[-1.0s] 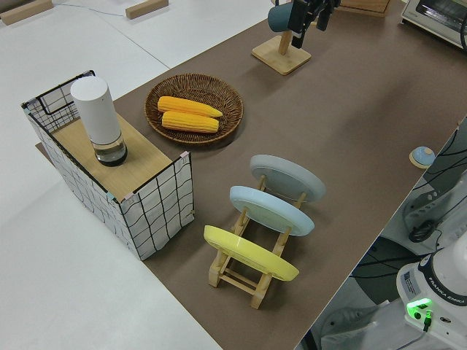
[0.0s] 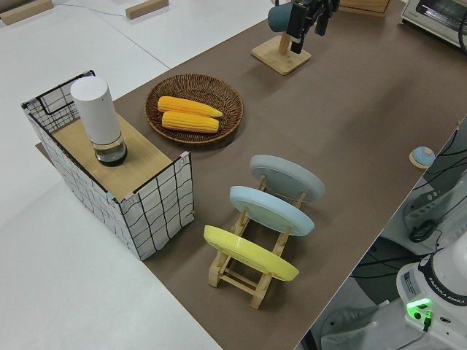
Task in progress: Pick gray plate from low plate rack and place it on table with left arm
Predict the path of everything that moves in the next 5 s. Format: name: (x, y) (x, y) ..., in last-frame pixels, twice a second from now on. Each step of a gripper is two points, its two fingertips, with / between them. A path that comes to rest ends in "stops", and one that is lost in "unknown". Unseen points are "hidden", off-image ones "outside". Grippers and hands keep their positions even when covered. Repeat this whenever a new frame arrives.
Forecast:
gray plate: (287, 179) (287, 179) (287, 179) (287, 179) (287, 179) (288, 178) (289, 176) (290, 172) (295, 159) (307, 133) (319, 107)
robot gripper: (296, 52)/(320, 34) (277, 105)/(302, 84) (264, 149)/(289, 126) (262, 177)/(285, 153) (269, 183)/(288, 158) (276, 183)/(287, 167) (282, 177)/(284, 172) (283, 173)/(286, 167) (289, 159)/(292, 154) (302, 132)/(305, 127) (315, 106)/(318, 100)

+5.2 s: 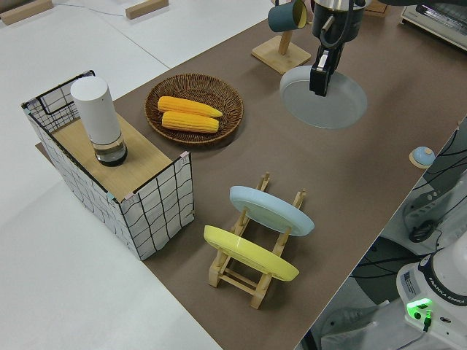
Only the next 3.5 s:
gray plate: (323, 97) (329, 97) (335, 98) (336, 102) (332, 110) (329, 118) (323, 129) (317, 141)
robot gripper: (320, 95)/(323, 89) (326, 95)/(329, 90) (332, 96)/(334, 91) (332, 102)/(334, 96) (329, 110)/(331, 105) (326, 119)/(328, 114) (321, 111)/(328, 99) (316, 103)/(328, 83)

